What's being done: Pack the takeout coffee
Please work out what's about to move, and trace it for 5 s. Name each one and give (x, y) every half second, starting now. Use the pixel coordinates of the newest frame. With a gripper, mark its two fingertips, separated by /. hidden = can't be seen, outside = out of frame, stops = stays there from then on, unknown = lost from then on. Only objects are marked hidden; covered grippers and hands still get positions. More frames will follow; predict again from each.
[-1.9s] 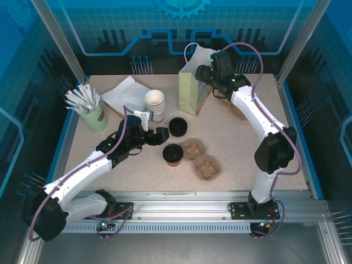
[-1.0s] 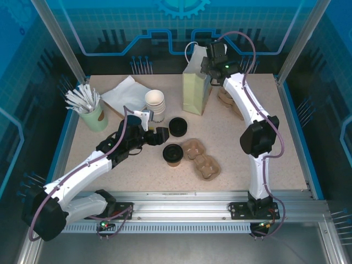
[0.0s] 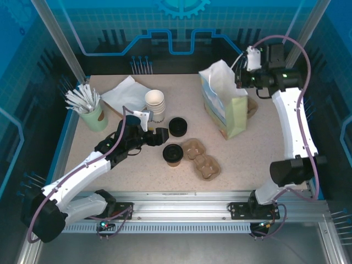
printed paper bag: (223, 101) (220, 111) (218, 119) stops
brown pulp cup carrier: (201, 159) (201, 159) (201, 159) (201, 159) (201, 159) (201, 159) (201, 159) (201, 159) (201, 159) (202, 148) (202, 119)
robot's left gripper: (153, 130)/(167, 131) (154, 130)/(168, 132) (154, 130)/(168, 132) (154, 130)/(168, 132) (152, 133)/(166, 135) (150, 138)/(164, 138) (150, 138)/(163, 138) (149, 139)/(163, 139) (150, 139)/(163, 139) (150, 139)/(163, 139) (147, 134)/(160, 133)
robot's right gripper: (236, 78)/(236, 78) (230, 96)/(230, 96) (230, 97)/(230, 97) (232, 95)/(242, 94) (214, 141)/(225, 133) (197, 161)/(207, 153) (197, 162)/(204, 156) (197, 162)/(204, 157) (197, 162)/(203, 158) (202, 158)/(206, 155) (195, 144)/(199, 141)

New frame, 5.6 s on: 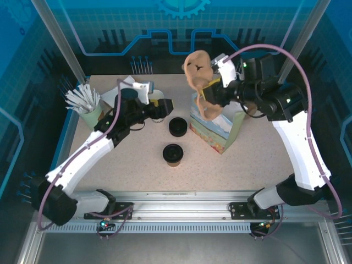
brown pulp cup carrier: (203, 85) (220, 75) (232, 71) (230, 78) (225, 83) (223, 84) (222, 86) (223, 90) (225, 94) (224, 98) (223, 102)
robot's left gripper: (159, 102)/(172, 102) (185, 82)/(197, 88) (197, 84)/(204, 88) (199, 87)/(203, 90) (201, 88)/(202, 89) stops
robot's right gripper: (203, 91)/(208, 87) (229, 72)/(235, 71) (230, 74)/(235, 73) (228, 80)/(234, 79) (223, 86)/(228, 85) (222, 87)/(226, 85) (220, 89)/(224, 87) (220, 93)/(225, 91) (223, 97)/(227, 95) (223, 101)/(227, 99) (222, 105)/(226, 103)

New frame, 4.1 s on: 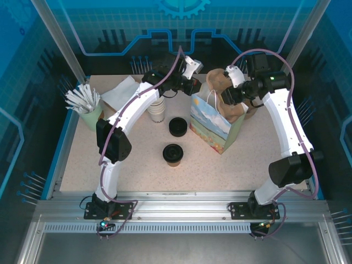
brown pulp cup carrier: (225, 95) (224, 99) (223, 102) (222, 104) (222, 106) (222, 107) (222, 108) (221, 109) (221, 110) (221, 112) (220, 114)
robot's left gripper: (201, 87)/(201, 87) (201, 87)/(201, 87) (200, 88)/(200, 88) (200, 88)/(200, 88) (200, 88)/(201, 88) (199, 88)/(201, 89) (198, 87)/(201, 89) (198, 87)/(202, 89) (194, 82)/(202, 86) (178, 87)/(188, 91) (169, 95)/(180, 99)
robot's right gripper: (223, 98)/(228, 96) (223, 102)/(227, 100) (222, 106)/(226, 103) (220, 109)/(225, 106) (221, 110)/(225, 107) (220, 111)/(224, 109) (219, 113)/(224, 110) (219, 115)/(223, 112) (218, 115)/(223, 113) (217, 120)/(221, 117) (215, 122)/(219, 119)

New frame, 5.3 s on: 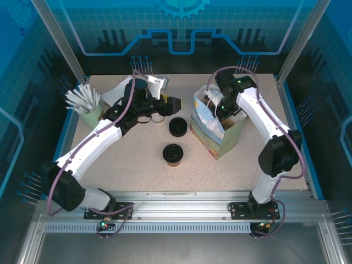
brown pulp cup carrier: (219, 114) (219, 114) (219, 114) (219, 113) (219, 113) (219, 115) (218, 120) (216, 125) (216, 130) (215, 133) hidden
robot's left gripper: (172, 99)/(182, 102) (206, 106)/(214, 111) (216, 106)/(220, 108) (212, 111)/(213, 111) (207, 114)/(208, 114) (207, 115)/(208, 115) (206, 114)/(208, 115) (199, 109)/(207, 115) (178, 110)/(189, 116) (176, 116)/(187, 121) (174, 115)/(185, 121)
robot's right gripper: (214, 121)/(218, 118) (214, 120)/(218, 118) (214, 120)/(218, 117) (215, 119)/(219, 116) (215, 119)/(220, 116) (217, 121)/(221, 119) (214, 127)/(218, 124) (212, 130)/(216, 127) (210, 135)/(216, 131) (209, 137)/(217, 132) (208, 135)/(219, 128)

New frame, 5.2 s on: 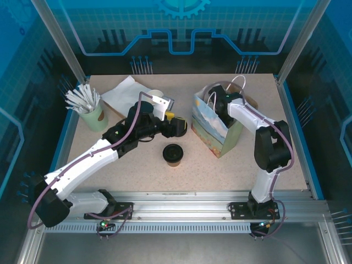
brown coffee cup with black lid: (173, 155) (173, 155) (173, 155) (173, 155) (173, 155) (173, 155) (173, 155) (173, 155) (173, 155) (174, 155) (180, 137)
robot's left gripper: (174, 116)/(185, 121) (174, 116)/(185, 121) (173, 116)/(184, 121) (151, 127)/(163, 128) (131, 141)/(143, 137) stops
robot's right gripper: (207, 131)/(218, 125) (209, 116)/(221, 110) (210, 92)/(223, 87) (183, 102)/(195, 90) (166, 153)/(177, 137) (168, 160)/(177, 145) (169, 159)/(177, 146) (170, 159)/(177, 146) (170, 160)/(178, 146) (170, 159)/(177, 147) (174, 154)/(182, 142)

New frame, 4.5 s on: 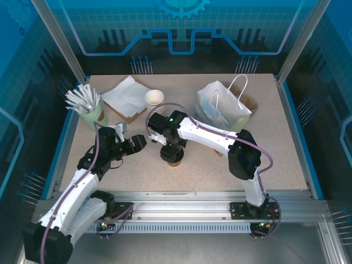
brown coffee cup with black lid: (174, 155) (180, 137) (194, 109) (218, 82) (233, 85) (232, 97) (231, 103) (231, 106) (231, 107) (230, 108) (229, 110)
robot's left gripper: (134, 143)/(145, 139) (133, 140)/(144, 137) (147, 115)/(158, 113) (169, 92)/(181, 94) (189, 88)/(199, 91) (198, 86)/(205, 89) (202, 87)/(205, 89) (203, 88)/(205, 89) stops
robot's right gripper: (170, 159)/(177, 147) (174, 154)/(182, 142) (191, 111)/(202, 100) (221, 83)/(235, 77) (231, 88)/(246, 83) (228, 101)/(242, 96) (228, 104)/(241, 100) (225, 107)/(238, 102) (226, 107)/(238, 101) (224, 110)/(236, 104) (223, 111)/(235, 106)

